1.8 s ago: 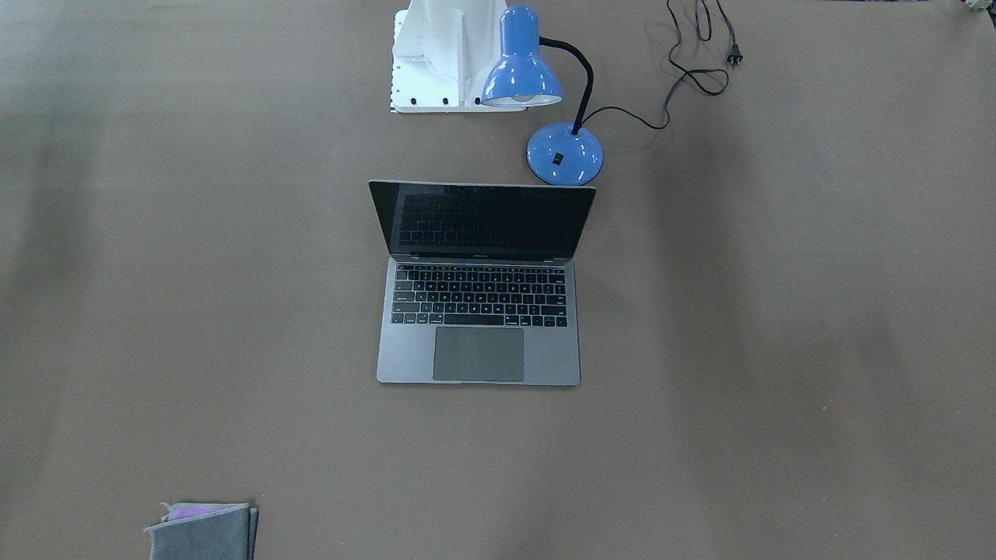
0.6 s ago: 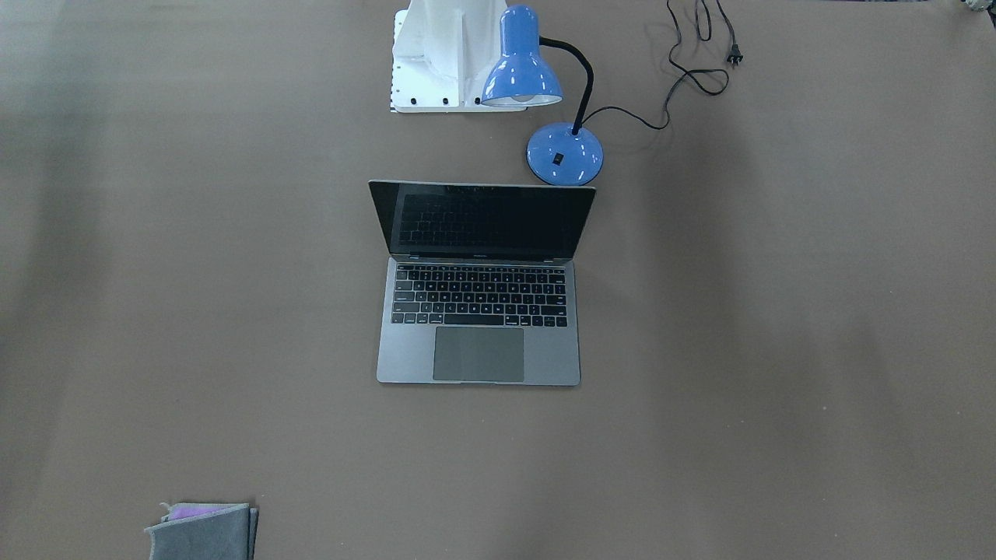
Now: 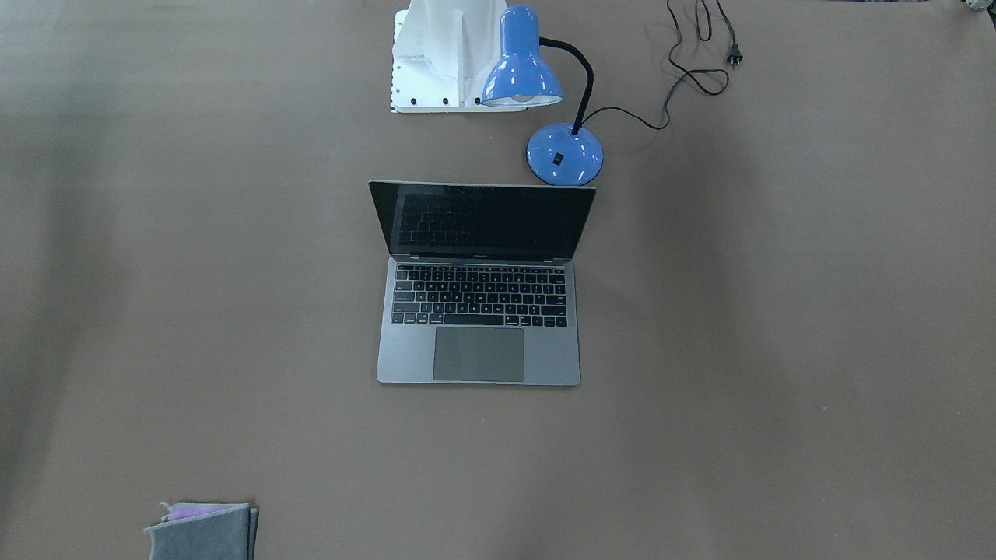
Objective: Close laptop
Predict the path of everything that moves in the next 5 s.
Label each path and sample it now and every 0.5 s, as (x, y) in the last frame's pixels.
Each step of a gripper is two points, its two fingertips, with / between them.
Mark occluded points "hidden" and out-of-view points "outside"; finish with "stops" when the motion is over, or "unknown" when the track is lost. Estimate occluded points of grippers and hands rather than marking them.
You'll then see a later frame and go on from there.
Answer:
robot's left gripper: outside outside outside outside/(986, 162) (890, 192)/(846, 151) (754, 197)/(714, 161) (660, 186)/(626, 155) (608, 164)/(607, 163) (564, 156)/(564, 156) (558, 155)/(558, 155) (570, 173)/(570, 173)
robot's right gripper: outside outside outside (41, 153)/outside (188, 146)/(140, 167) (301, 110)/(262, 129) (364, 108)/(338, 118) (370, 116)/(370, 116) (388, 136)/(388, 136) (391, 150)/(391, 150) (390, 160)/(390, 160)

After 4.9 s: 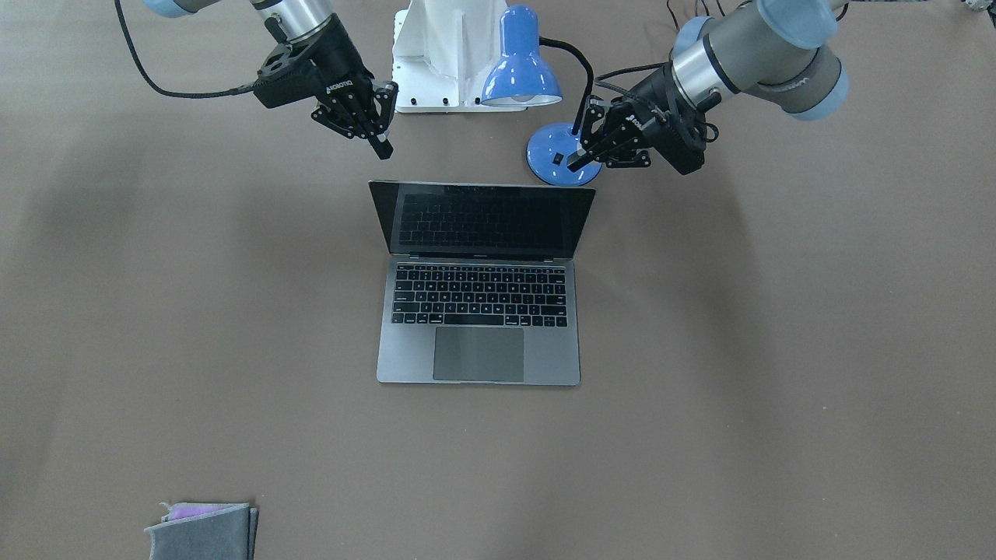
gray laptop: (481, 283) (481, 285) (481, 291) (481, 305) (480, 311) (480, 317) stops
robot's left gripper: (567, 167)/(567, 167) (575, 189)/(575, 189) (584, 204)/(584, 204) (578, 230)/(578, 230) (579, 289)/(579, 289) (579, 344)/(579, 344) (572, 353)/(572, 353) (578, 330)/(578, 330) (707, 308)/(685, 302) (966, 285)/(894, 267) outside
robot's right gripper: (389, 157)/(389, 157) (392, 168)/(392, 168) (389, 196)/(389, 196) (392, 232)/(392, 232) (391, 279)/(391, 279) (396, 317)/(396, 317) (399, 330)/(399, 330) (387, 319)/(387, 319) (283, 302)/(255, 302) (74, 277)/outside outside

